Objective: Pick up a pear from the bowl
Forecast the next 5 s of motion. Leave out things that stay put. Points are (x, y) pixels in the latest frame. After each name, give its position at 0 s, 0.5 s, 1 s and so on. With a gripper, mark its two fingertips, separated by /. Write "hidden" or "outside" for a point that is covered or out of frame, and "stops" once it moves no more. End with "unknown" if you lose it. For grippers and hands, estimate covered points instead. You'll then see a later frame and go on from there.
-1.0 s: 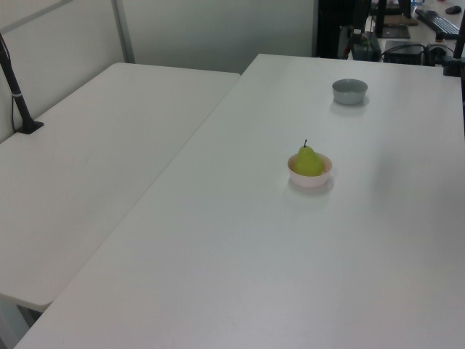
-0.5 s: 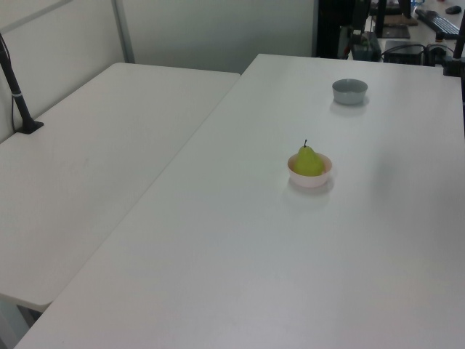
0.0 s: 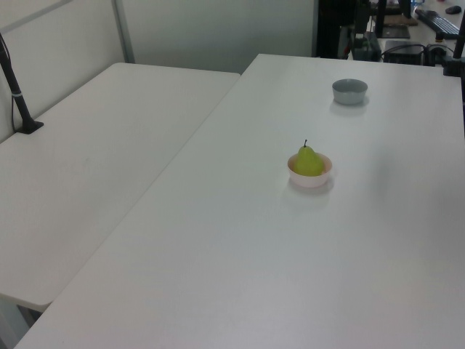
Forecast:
green pear: (309, 164) (309, 164) (309, 164) (309, 164) (309, 164) (309, 161) (316, 137) (342, 83) (353, 60) (362, 50) (354, 71)
gripper: (358, 37)/(357, 48) (348, 59)/(355, 71) (325, 98)/(327, 113) (313, 131)/(312, 147) (310, 146)/(309, 163) (309, 157)/(308, 167) (316, 129)/(315, 139) (343, 75)/(341, 83) (355, 53)/(354, 61) (363, 44)/(365, 51) (354, 66)/(353, 73)

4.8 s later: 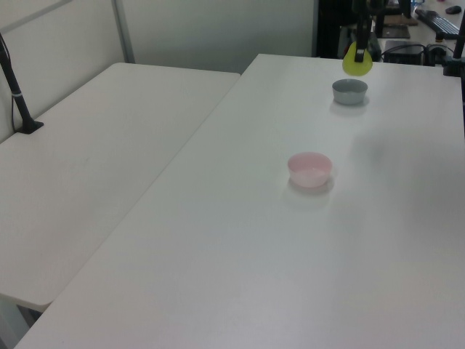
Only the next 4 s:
green pear: (357, 60) (344, 95) (339, 114) (339, 120) stops
gripper: (358, 56)/(358, 63) (345, 88)/(344, 96) (341, 107)/(339, 114) (341, 112)/(337, 121) (342, 101)/(337, 113) (356, 70)/(350, 79) (371, 44)/(358, 53) (364, 42)/(352, 51) (347, 41)/(344, 53)

